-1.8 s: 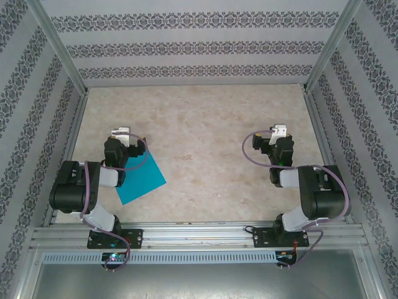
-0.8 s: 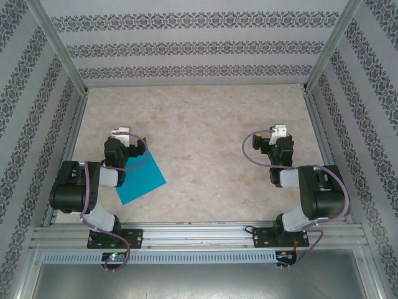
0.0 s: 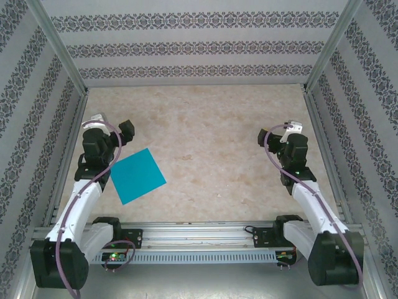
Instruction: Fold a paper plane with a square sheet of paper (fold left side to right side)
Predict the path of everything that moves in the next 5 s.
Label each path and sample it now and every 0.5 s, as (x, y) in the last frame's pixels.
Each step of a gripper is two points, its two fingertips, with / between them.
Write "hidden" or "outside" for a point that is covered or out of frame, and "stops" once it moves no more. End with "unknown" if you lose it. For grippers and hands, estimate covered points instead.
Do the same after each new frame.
blue square paper sheet: (136, 175) (136, 175) (137, 175) (169, 168) (182, 166) (195, 163) (205, 161) stops
robot's left gripper: (106, 129)/(127, 122) (132, 171)/(148, 160) (137, 177)/(152, 165) (167, 169)/(184, 163) (199, 161)/(216, 156) (203, 160)/(220, 156) (185, 165)/(202, 162) (186, 170)/(199, 167) (187, 170)/(199, 168) (189, 170)/(200, 167) (186, 169)/(198, 165)
robot's right gripper: (265, 130)/(286, 135) (246, 143)/(262, 150) (241, 145)/(258, 151) (241, 147)/(260, 152) (242, 150)/(261, 156) (241, 147)/(260, 152) (217, 147)/(237, 148) (209, 153)/(229, 152) (208, 155)/(227, 153) (204, 159)/(218, 158) (205, 161)/(212, 161)

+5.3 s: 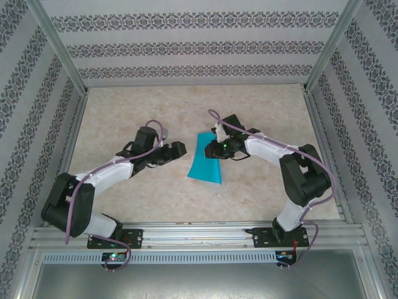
blue square paper sheet: (206, 158) (205, 156) (203, 153) (201, 150) (200, 157) (201, 169) (200, 168) (198, 168) (204, 167) stops
robot's left gripper: (175, 156)/(187, 151) (175, 144)/(182, 146) (185, 145)/(190, 149) (193, 148)/(193, 149) (192, 152)/(192, 152) (186, 168)/(186, 168) (185, 167)/(185, 167) (184, 166)/(189, 164) (193, 162)/(201, 158) (200, 163)/(204, 161) (202, 163)/(202, 163)
robot's right gripper: (206, 155)/(211, 156) (210, 143)/(213, 142) (204, 149)/(204, 147) (202, 149)/(204, 148) (212, 142)/(222, 140) (220, 154)/(226, 156) (219, 168)/(219, 168) stops

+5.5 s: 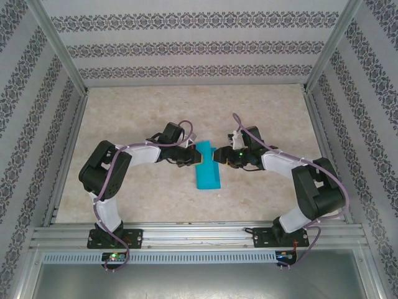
robot's left gripper: (203, 162)/(203, 162) (203, 162)/(203, 162) (200, 160)/(204, 158) (195, 164)/(202, 162) (197, 167)/(204, 165) stops
robot's right gripper: (213, 158)/(220, 161) (207, 161)/(211, 163) (211, 163)/(211, 163) (213, 165)/(213, 165) (214, 166)/(214, 166) (214, 166)/(219, 168) (229, 158)/(236, 160) stops

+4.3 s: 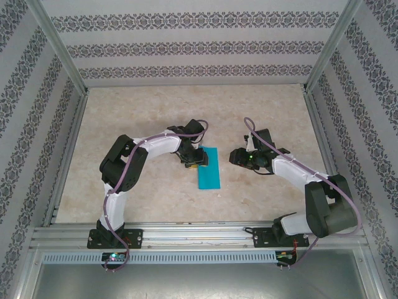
robot's left gripper: (197, 168)/(205, 167) (197, 168)/(205, 167) (197, 168)/(205, 167) (197, 168)/(205, 167) (197, 168)/(205, 167) (197, 168)/(205, 167) (191, 165)/(203, 163) (205, 162)/(207, 161) (204, 171)/(205, 171) (201, 172)/(202, 172) (191, 170)/(191, 170)
robot's right gripper: (231, 159)/(239, 161) (231, 159)/(238, 162) (229, 160)/(237, 162) (223, 164)/(229, 166) (216, 168)/(216, 168) stops

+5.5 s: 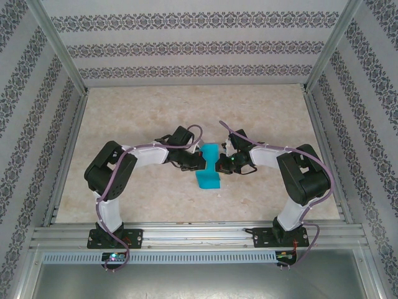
robot's left gripper: (205, 169)/(205, 168) (203, 173)/(203, 173) (203, 173)/(203, 173) (203, 173)/(203, 173) (203, 173)/(203, 173) (201, 178)/(201, 178) (200, 186)/(200, 186) (199, 188)/(200, 188) (202, 187)/(202, 187) (198, 191)/(199, 191) (197, 168)/(197, 168)
robot's right gripper: (217, 171)/(217, 171) (217, 171)/(217, 171) (217, 169)/(217, 169) (207, 164)/(207, 165) stops

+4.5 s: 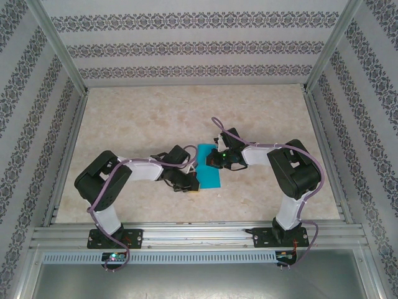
robot's left gripper: (198, 191)/(199, 191) (197, 169)/(197, 169) (201, 172)/(201, 171) (201, 172)/(202, 172) (202, 172)/(202, 172) (202, 172)/(202, 172) (204, 168)/(204, 168) (202, 166)/(202, 166) (196, 152)/(196, 152) (196, 146)/(196, 146) (193, 137)/(193, 137)
robot's right gripper: (207, 164)/(207, 164) (207, 164)/(207, 164) (207, 164)/(207, 164) (208, 162)/(208, 162) (209, 172)/(209, 172) (208, 178)/(209, 178) (209, 178)/(209, 178) (209, 177)/(209, 177) (208, 175)/(209, 175) stops

